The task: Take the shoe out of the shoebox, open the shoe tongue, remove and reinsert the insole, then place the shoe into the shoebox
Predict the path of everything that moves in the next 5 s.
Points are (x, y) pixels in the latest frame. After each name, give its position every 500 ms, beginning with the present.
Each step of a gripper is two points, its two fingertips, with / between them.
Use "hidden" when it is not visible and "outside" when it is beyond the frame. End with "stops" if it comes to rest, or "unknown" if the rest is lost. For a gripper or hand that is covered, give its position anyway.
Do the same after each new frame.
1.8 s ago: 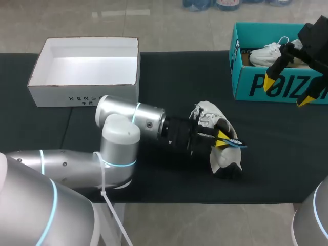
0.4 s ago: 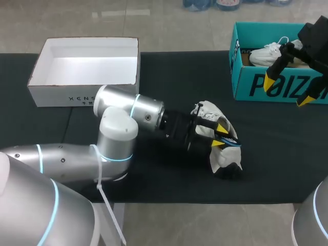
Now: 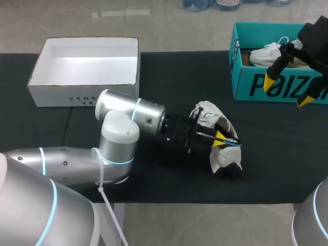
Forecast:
robot's left gripper: (226, 142)/(226, 143) (228, 137)/(227, 138) (221, 140)/(221, 141) (227, 128)/(220, 143) (222, 124)/(206, 147) (220, 128)/(198, 145) (222, 132)/(198, 143) (226, 138)/(217, 141) (225, 137)/(225, 137) (228, 150)/(228, 150) (229, 153)/(229, 153)

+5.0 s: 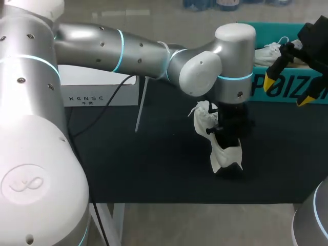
robot's left gripper: (229, 153)/(229, 153) (229, 149)/(229, 149) (229, 152)/(229, 152) (225, 141)/(225, 141) (225, 138)/(218, 140) (233, 135)/(210, 142) (229, 135)/(205, 143) (231, 132)/(207, 140) (231, 122)/(206, 132) (216, 107)/(204, 111) (217, 120)/(217, 120)
robot's right gripper: (265, 91)/(295, 104) (265, 91)/(295, 104) (265, 91)/(295, 104) (266, 91)/(296, 104) (267, 92)/(296, 105) (266, 92)/(295, 105) (288, 76)/(319, 90) (293, 78)/(325, 93) stops

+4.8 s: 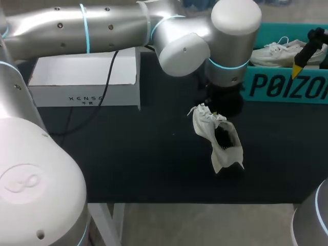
robot's left gripper: (216, 113)/(215, 113) (217, 123)/(217, 123) (214, 129)/(213, 130) (216, 124)/(205, 138) (217, 122)/(204, 140) (216, 126)/(207, 146) (214, 130)/(219, 154) (214, 131)/(219, 155) (218, 130)/(224, 154) (229, 139)/(238, 160) (231, 144)/(242, 164)
robot's right gripper: (293, 78)/(325, 93) (293, 78)/(325, 93) (293, 78)/(325, 93) (293, 78)/(325, 93) (293, 78)/(325, 93) (293, 78)/(325, 93) (293, 78)/(325, 93) (309, 71)/outside (326, 72)/outside stops

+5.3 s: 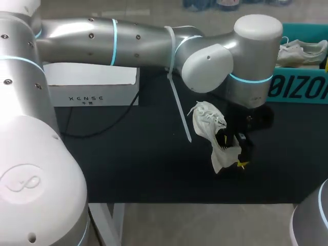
white sneaker with black heel: (219, 138) (219, 138) (219, 138) (219, 138) (218, 134) (217, 129) (212, 122) (188, 108) (177, 104) (173, 103) (158, 91)
black and blue insole: (219, 140) (219, 140) (219, 140) (219, 140) (218, 136) (217, 131) (216, 128) hidden hidden hidden hidden
robot's left gripper: (230, 145)/(241, 165) (231, 147)/(242, 166) (231, 149)/(241, 167) (229, 151)/(239, 169) (231, 157)/(235, 165) (233, 161)/(234, 163) (221, 150)/(220, 152) (186, 134)/(185, 135) (175, 131)/(175, 133) (175, 131)/(174, 133) (146, 113)/(144, 114)

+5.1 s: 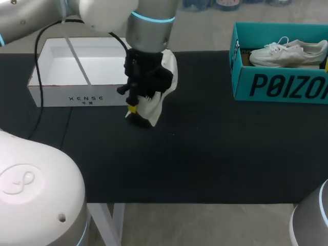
white sneaker with black heel: (154, 88) (107, 73) (104, 72) (98, 66) (88, 61) (74, 68) (74, 71) (73, 66) (72, 60) (77, 63) (80, 68)
robot's left gripper: (135, 110)/(133, 111) (88, 96)/(86, 97) (85, 95)/(83, 96) (84, 94)/(82, 96) (51, 75)/(48, 76) (28, 72)/(25, 71) (27, 74)/(24, 73) (16, 57)/(13, 56) (22, 49)/(20, 48) (36, 52)/(33, 51) (40, 60)/(37, 59)

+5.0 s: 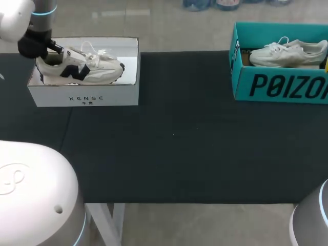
white sneaker with black heel: (80, 68) (84, 75) (84, 77) (84, 78) stops
robot's left gripper: (40, 60)/(37, 59) (45, 70)/(43, 69) (49, 77)/(47, 76) (52, 74)/(38, 69) (61, 63)/(37, 59) (62, 68)/(37, 64) stops
robot's right gripper: (326, 72)/outside (326, 72)/outside (326, 72)/outside (326, 72)/outside (326, 72)/outside (326, 72)/outside (326, 72)/outside (321, 64)/outside (302, 59)/outside (301, 56)/outside (303, 51)/outside

